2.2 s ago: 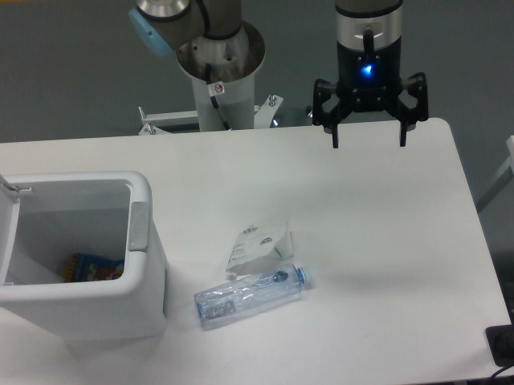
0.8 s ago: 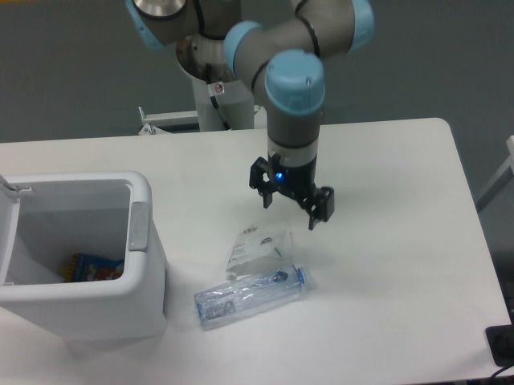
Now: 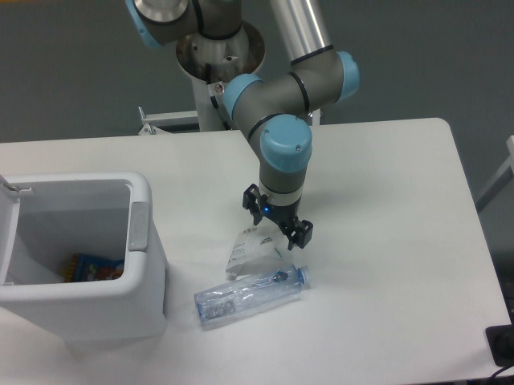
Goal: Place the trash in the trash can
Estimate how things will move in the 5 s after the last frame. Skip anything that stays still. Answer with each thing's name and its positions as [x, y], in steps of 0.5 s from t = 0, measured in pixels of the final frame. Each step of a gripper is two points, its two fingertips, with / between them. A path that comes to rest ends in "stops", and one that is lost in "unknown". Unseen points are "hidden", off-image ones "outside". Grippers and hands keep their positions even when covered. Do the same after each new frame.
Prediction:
white plastic wrapper: [260, 249] [259, 246] [258, 239] [271, 262] [194, 247] [154, 253] [114, 259] [96, 261] stops
gripper: [293, 246]/[259, 222] [273, 236]/[273, 236] [268, 212]/[268, 212] [278, 234]/[278, 234] [216, 212]/[216, 212] [84, 186]/[82, 185] [111, 187]/[44, 161] [288, 236]/[225, 218] [338, 261]/[293, 237] [321, 290]/[289, 259] [303, 291]/[274, 258]

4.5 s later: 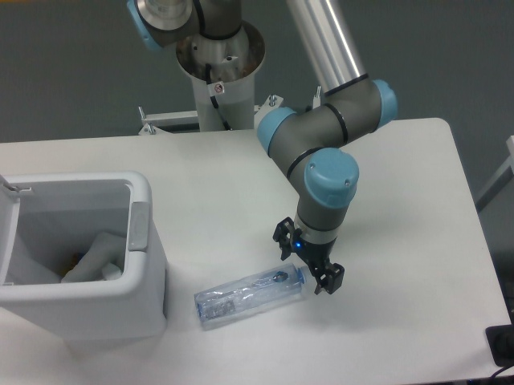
clear plastic bottle: [251, 295] [250, 298] [250, 301] [249, 303] [248, 305] [247, 307] [238, 308] [220, 308] [202, 309] [136, 276] [42, 225]
gripper: [321, 290]/[289, 259] [303, 291]/[274, 258] [293, 296]/[266, 264] [290, 294]/[268, 268] [289, 291]/[268, 267] [286, 286]/[267, 265] [291, 293]/[271, 273] [304, 301]/[278, 282] [304, 307]/[267, 290] [194, 260]/[153, 240] [77, 211]/[43, 187]

